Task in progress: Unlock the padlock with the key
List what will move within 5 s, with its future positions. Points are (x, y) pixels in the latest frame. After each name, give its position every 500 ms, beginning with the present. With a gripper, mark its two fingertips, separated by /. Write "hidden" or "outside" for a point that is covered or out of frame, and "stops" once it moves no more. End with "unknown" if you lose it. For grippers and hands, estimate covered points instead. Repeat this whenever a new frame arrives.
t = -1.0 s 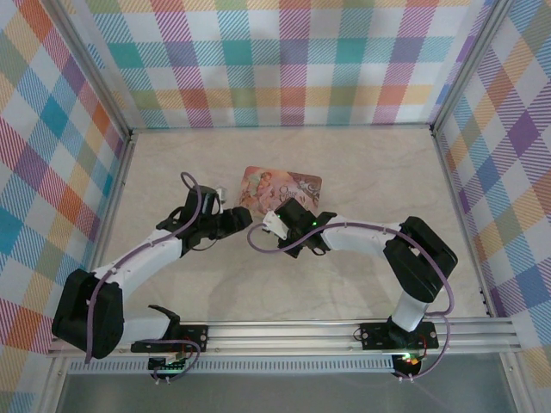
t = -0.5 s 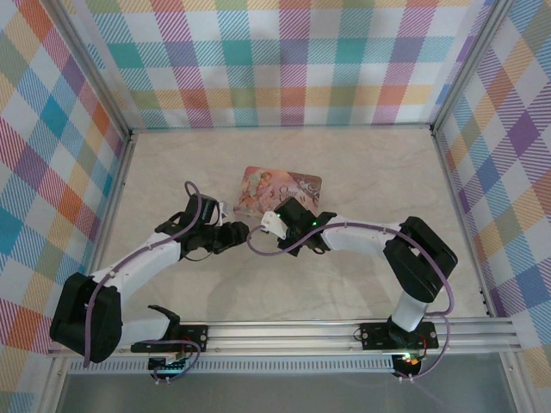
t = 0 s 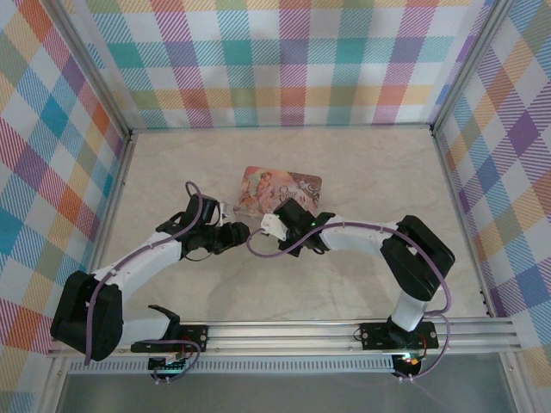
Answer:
robot's left gripper: (235, 243)/(249, 237) (235, 243)/(249, 237) (236, 243)/(249, 237) (236, 247)/(249, 240) (235, 247)/(248, 241) (234, 247)/(248, 240) (247, 241)/(261, 236) (248, 230)/(264, 225) (223, 223)/(248, 213) (211, 230)/(235, 217) (203, 230)/(227, 216)
robot's right gripper: (283, 238)/(283, 238) (283, 239)/(284, 239) (282, 237)/(282, 237) (280, 235)/(281, 235) (276, 232)/(276, 232) (284, 216)/(284, 216) (329, 206)/(330, 206) (363, 216)/(363, 216) (358, 219)/(359, 219) (353, 216)/(356, 216) (350, 212)/(361, 213)

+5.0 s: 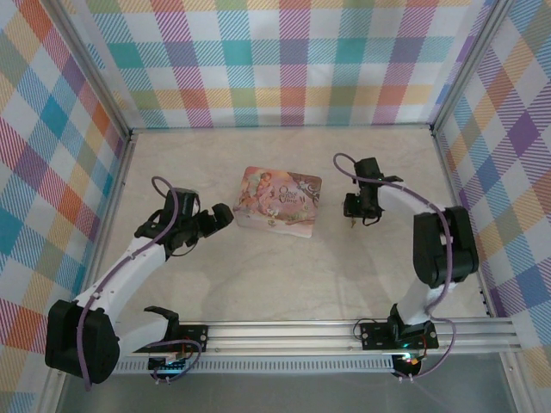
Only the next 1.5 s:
robot's left gripper: (203, 230)/(227, 216) (179, 202)/(208, 190) (151, 212)/(181, 201) (156, 216)/(184, 206)
robot's right gripper: (350, 212)/(361, 212) (351, 187)/(381, 190) (377, 198)/(409, 203) (369, 199)/(399, 202)

